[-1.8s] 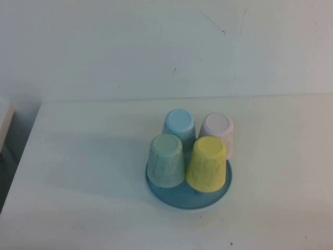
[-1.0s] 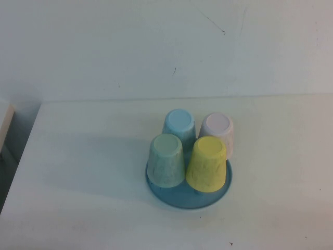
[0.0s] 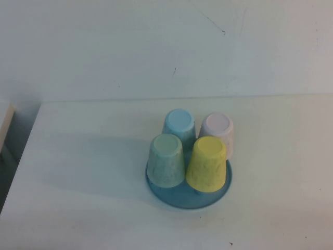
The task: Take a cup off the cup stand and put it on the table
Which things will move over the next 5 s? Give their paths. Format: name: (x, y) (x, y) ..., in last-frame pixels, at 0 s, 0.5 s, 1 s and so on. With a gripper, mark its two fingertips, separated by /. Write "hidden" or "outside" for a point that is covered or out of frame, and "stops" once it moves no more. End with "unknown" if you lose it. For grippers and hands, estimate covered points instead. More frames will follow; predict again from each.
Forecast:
robot's left gripper: outside outside outside outside outside outside outside outside (1, 228)/(1, 228) (19, 233)/(19, 233) (44, 217)/(44, 217)
robot's right gripper: outside outside outside outside outside outside outside outside outside (308, 144)/(308, 144) (232, 144)/(235, 137)

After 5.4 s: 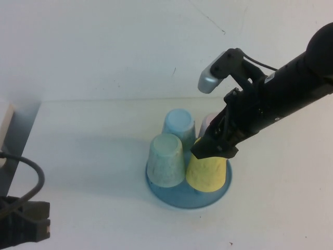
yellow cup: (207, 165) (204, 165) (204, 165) (204, 165) (202, 166) (202, 165) (194, 142) (159, 102) (117, 59) (90, 51) (71, 57)
robot's left gripper: (46, 211)/(46, 211) (46, 209)/(46, 209) (48, 207)/(48, 207) (53, 201)/(53, 201) (54, 200)/(54, 200) (55, 199)/(55, 199) (82, 177)/(82, 177) (92, 117)/(92, 117) (74, 94)/(89, 73) (72, 83)/(78, 74) (73, 76)/(75, 73)
robot's right gripper: (196, 152)/(213, 129) (196, 161)/(213, 139) (203, 164)/(219, 140) (194, 157)/(211, 134) (196, 172)/(210, 148) (195, 166)/(208, 146) (188, 146)/(199, 127) (174, 78)/(188, 60) (124, 34)/(137, 31) (95, 45)/(104, 44) (82, 47)/(89, 46)

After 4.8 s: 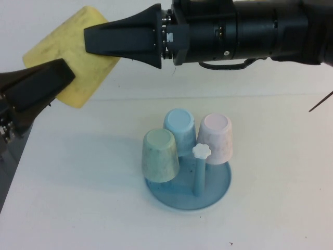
yellow cup: (72, 57) (70, 57) (41, 67) (71, 105) (92, 145) (102, 156) (110, 161) stops
robot's left gripper: (73, 76)/(75, 72) (71, 63)/(72, 62) (47, 67)/(47, 67) (79, 101)/(80, 101) (109, 150)/(109, 150) (111, 161)/(121, 164) (101, 133)/(119, 138) (46, 47)/(46, 47) (9, 139)/(10, 140) (11, 167)/(11, 167) (5, 191)/(5, 191)
robot's right gripper: (83, 43)/(92, 41) (79, 53)/(86, 50) (139, 21)/(140, 25) (204, 70)/(204, 69) outside outside outside outside outside outside outside

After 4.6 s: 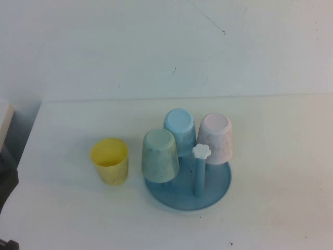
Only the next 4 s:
robot's left gripper: (14, 173)/(14, 173) outside outside outside outside stops

